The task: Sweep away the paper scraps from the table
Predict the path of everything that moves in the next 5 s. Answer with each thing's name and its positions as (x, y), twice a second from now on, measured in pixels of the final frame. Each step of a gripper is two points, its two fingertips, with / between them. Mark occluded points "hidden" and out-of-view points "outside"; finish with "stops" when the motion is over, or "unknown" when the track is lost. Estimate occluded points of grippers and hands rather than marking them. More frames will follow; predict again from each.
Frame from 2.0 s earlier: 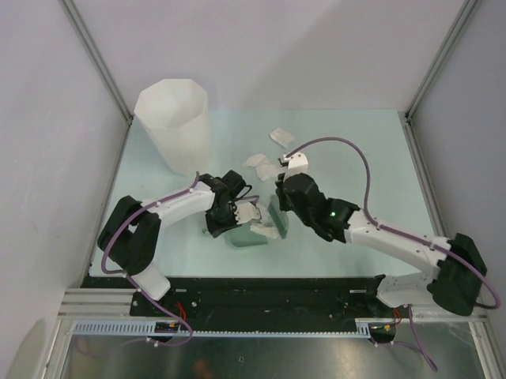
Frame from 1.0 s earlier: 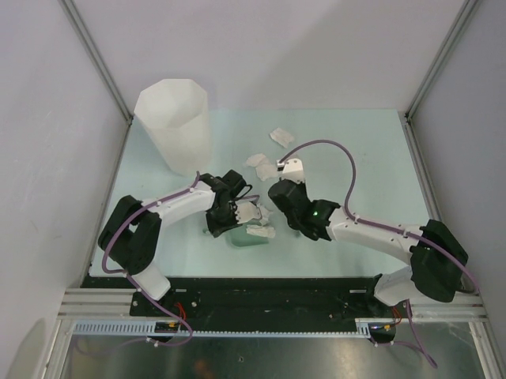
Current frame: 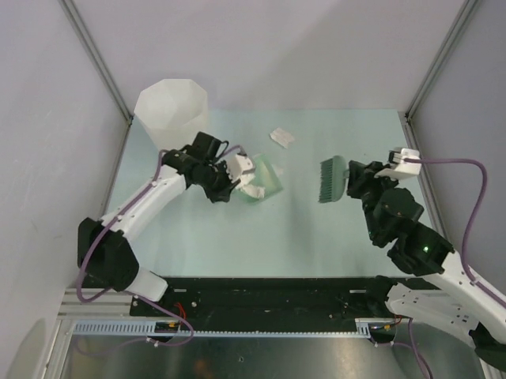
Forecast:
green dustpan: (258, 178) (211, 105) (156, 67) (127, 60) (147, 81) (153, 72) (184, 96) (226, 147) (237, 171) (245, 198) (248, 212)
green hand brush: (337, 179) (345, 186) (342, 189) (336, 192) (333, 192) (315, 184) (289, 172) (279, 176) (298, 191) (324, 198) (324, 195)
twisted white paper scrap: (252, 191) (212, 120) (176, 88) hidden hidden hidden hidden hidden hidden hidden hidden
white paper scrap: (269, 171) (269, 171) (269, 171) (269, 171) (269, 171) (269, 171) (269, 171) (271, 176) (288, 196) (300, 205) (290, 207)
robot's left gripper: (227, 196)/(228, 199) (191, 133)/(193, 135) (131, 103)/(134, 106) (107, 89)/(109, 92) (127, 97)/(128, 101) (137, 88)/(138, 91) (162, 116)/(165, 119) (198, 171)/(200, 174) (206, 190)/(208, 192) (216, 213)/(218, 216) (220, 224)/(221, 226)
robot's right gripper: (352, 162)/(353, 162) (362, 169)/(363, 169) (355, 170)/(356, 170) (347, 172)/(348, 172) (344, 171)/(345, 171) (326, 168)/(327, 167) (289, 144)/(290, 144) (295, 156)/(296, 156) (324, 181)/(325, 181) (337, 167)/(338, 167) (319, 177)/(320, 177)

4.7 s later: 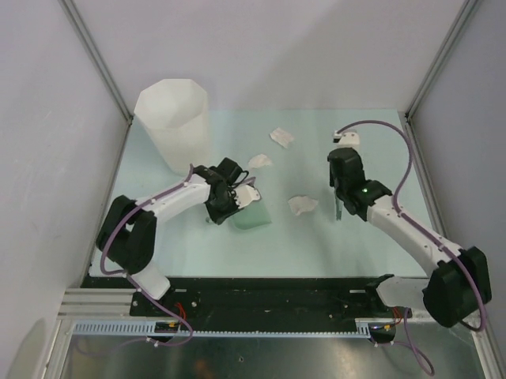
green dustpan: (247, 211) (248, 213) (253, 212) (269, 194) (252, 129) (183, 70) (138, 62) (139, 74) (142, 67) (157, 65) (179, 112)
green hand brush: (338, 201) (312, 189) (298, 181) (335, 186) (346, 190) (343, 193) (341, 194) (338, 195) (331, 190) hidden (259, 150)
white paper scrap: (302, 205) (278, 208) (261, 209) (276, 190) (256, 128) (211, 88) hidden (146, 83) hidden hidden hidden
robot's left gripper: (219, 220)/(220, 223) (221, 223)/(222, 225) (224, 222)/(225, 225) (245, 210)/(246, 212) (230, 141)/(232, 144) (164, 112)/(168, 114) (109, 92)/(112, 94) (122, 98)/(123, 101) (116, 91)/(116, 94) (112, 79)/(116, 82) (161, 152)/(164, 155)
robot's right gripper: (340, 171)/(341, 171) (292, 182)/(293, 182) (310, 156)/(311, 156) (350, 161)/(351, 161) (359, 167)/(360, 167) (354, 169)/(355, 169) (351, 170)/(352, 170) (349, 171)/(350, 171) (345, 169)/(346, 169) (307, 141)/(308, 140) (254, 146)/(255, 146)

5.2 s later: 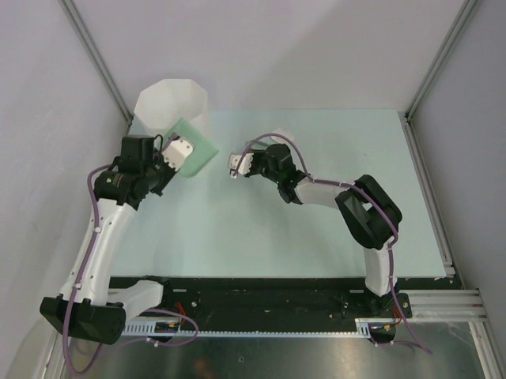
green dustpan: (188, 148) (190, 163) (213, 194) (224, 204) (233, 207) (235, 206) (241, 206) (252, 184) (251, 123) (184, 72) (138, 69)
green hand brush: (259, 150) hidden hidden hidden (306, 205) (257, 202) (282, 170) (332, 165) (348, 175) (345, 179) (342, 182)
white paper scrap: hidden hidden hidden (273, 201) (271, 202) (231, 212) (244, 212) (255, 190) (252, 131) (191, 81) hidden
robot's left gripper: (161, 176)/(164, 179) (162, 187)/(164, 189) (184, 207)/(185, 210) (194, 224)/(195, 227) (207, 212)/(207, 215) (206, 212)/(207, 214) (215, 214)/(216, 216) (226, 196)/(227, 199) (224, 145)/(226, 148) (164, 108)/(168, 110) (105, 99)/(109, 102)
robot's right gripper: (246, 151)/(246, 150) (247, 183)/(247, 182) (258, 200)/(258, 199) (294, 176)/(295, 176) (305, 176)/(306, 175) (252, 177)/(253, 177) (289, 147)/(290, 147) (347, 144)/(348, 144) (362, 155)/(364, 155) (359, 157)/(361, 158) (354, 160)/(355, 160)

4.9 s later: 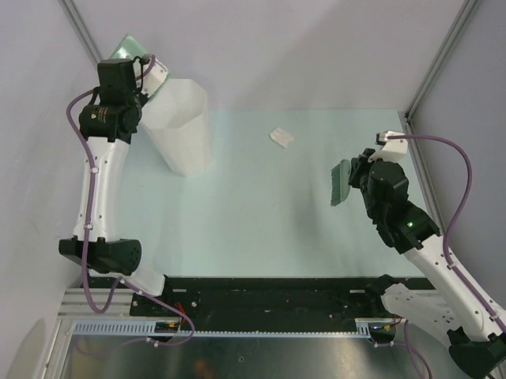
green dustpan: (138, 66) (137, 77) (124, 64) (139, 67) (193, 142) (233, 205) (234, 208) (233, 204) stops
green hand brush: (343, 182) (338, 182) (335, 183) hidden hidden hidden hidden hidden (285, 180) (288, 197) (252, 188)
square white paper scrap: (281, 137) (281, 137) (281, 137) (281, 137) (281, 137) (281, 138) (275, 152) hidden (256, 206) (256, 206) (240, 190)
robot's left gripper: (113, 102)/(117, 105) (113, 95)/(114, 98) (98, 82)/(99, 86) (111, 85)/(113, 88) (179, 173)/(181, 176) (205, 216)/(206, 218) (207, 216)/(208, 218) (206, 214)/(207, 217) stops
robot's right gripper: (356, 159)/(357, 159) (351, 160)/(352, 160) (347, 161)/(349, 161) (316, 131)/(317, 131) (289, 110)/(290, 109) (277, 126)/(277, 125) (264, 160)/(264, 159) (261, 192)/(261, 191) (275, 163)/(275, 162) (287, 171)/(288, 171) (256, 165)/(257, 165)

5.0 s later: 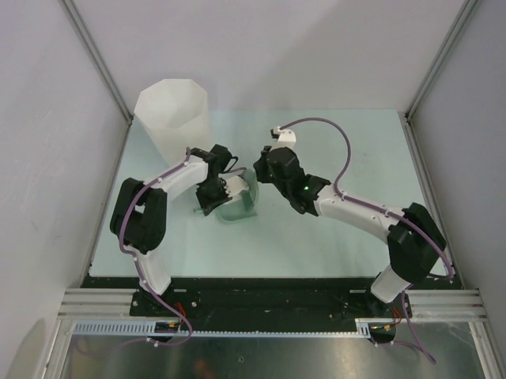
green dustpan: (232, 203) (240, 196) (248, 167) (232, 114) (182, 80) (139, 61) (138, 71) (145, 71) (172, 68) (231, 104) (261, 166)
green hand brush: (251, 188) (289, 172) (320, 170) (326, 176) (325, 181) (324, 183) (323, 185) stops
square white paper scrap: (240, 189) (242, 186) (244, 159) (231, 119) (187, 90) hidden hidden hidden hidden hidden hidden
robot's left gripper: (206, 211)/(207, 214) (215, 205)/(216, 207) (221, 186)/(222, 189) (214, 139)/(216, 142) (158, 112)/(162, 114) (115, 95)/(118, 98) (124, 100)/(125, 104) (114, 86)/(115, 90) (143, 82)/(144, 86) (200, 122)/(201, 126) (229, 176)/(230, 179)
robot's right gripper: (256, 165)/(257, 165) (292, 147)/(293, 147) (338, 143)/(339, 143) (335, 155)/(336, 155) (334, 158)/(335, 158) (332, 159)/(333, 159) (328, 162)/(329, 162) stops

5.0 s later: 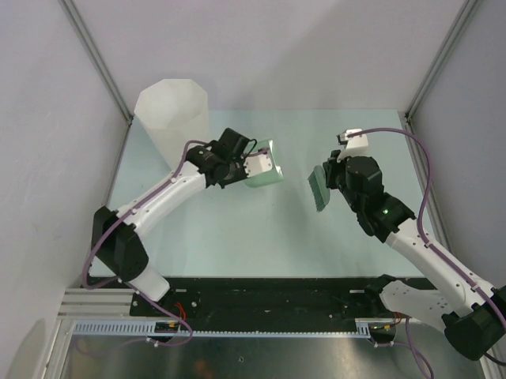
green dustpan: (261, 165) (259, 200) stops
green hand brush: (321, 186) (321, 186) (319, 187) (291, 190) (268, 198) (267, 203) stops
robot's left gripper: (228, 173)/(229, 177) (233, 205)/(234, 208) (233, 202)/(238, 219) (219, 178)/(230, 196) (190, 195)/(204, 209) (191, 196)/(205, 209) (191, 196)/(205, 209) (191, 197)/(205, 210) (188, 201)/(204, 217) (184, 200)/(203, 215) (174, 191)/(198, 198)
robot's right gripper: (326, 163)/(327, 163) (326, 164)/(327, 164) (325, 166)/(326, 166) (281, 172)/(282, 172) (244, 200)/(245, 199) (226, 223)/(235, 200) (218, 259)/(216, 231) (254, 228)/(263, 210) (318, 189)/(340, 187) (337, 186)/(363, 188) (348, 185)/(374, 189)

